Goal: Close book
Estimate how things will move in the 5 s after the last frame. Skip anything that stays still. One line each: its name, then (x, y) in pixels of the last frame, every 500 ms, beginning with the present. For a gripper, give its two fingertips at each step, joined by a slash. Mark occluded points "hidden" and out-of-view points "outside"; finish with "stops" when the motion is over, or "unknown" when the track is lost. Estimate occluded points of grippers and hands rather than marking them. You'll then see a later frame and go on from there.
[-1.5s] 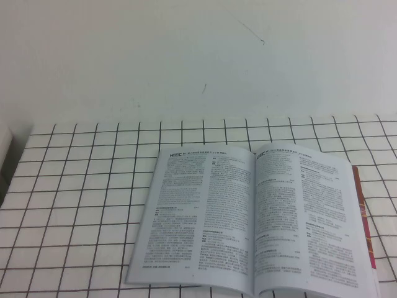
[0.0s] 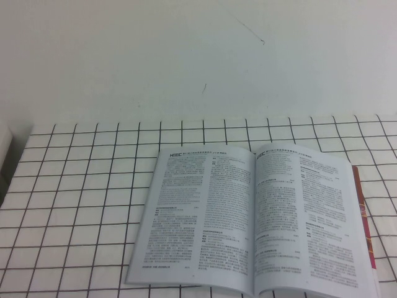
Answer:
HEEC catalogue book: (253, 219) (253, 219) (253, 219) (253, 219) (253, 219) (253, 219) (252, 219) (250, 219) (248, 219) (259, 217) (276, 216)
left gripper: outside outside outside outside (7, 240)/(8, 247) (81, 230)/(80, 241) (100, 208)/(99, 219) (100, 183)/(101, 193) (128, 196)/(128, 204) (159, 205)/(159, 213) (199, 203)/(199, 212)
right gripper: outside outside outside outside outside (337, 207)/(341, 218) (306, 218)/(310, 228) (267, 231)/(273, 241) (265, 230)/(270, 240) (264, 230)/(270, 240) (284, 233)/(290, 243)

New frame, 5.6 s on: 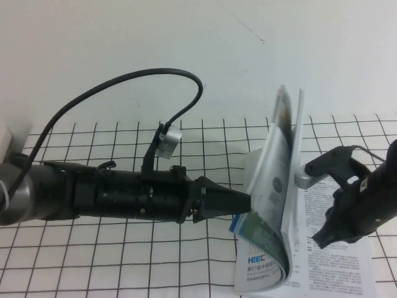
HEEC catalogue book: (298, 215) (304, 225) stops
left gripper: (250, 199)/(250, 208) (252, 185)/(252, 195) (157, 153)/(154, 163) (76, 182)/(78, 191) (17, 253)/(26, 259) (19, 258)/(29, 263) (15, 269)/(22, 274) (3, 279)/(5, 284) outside outside outside

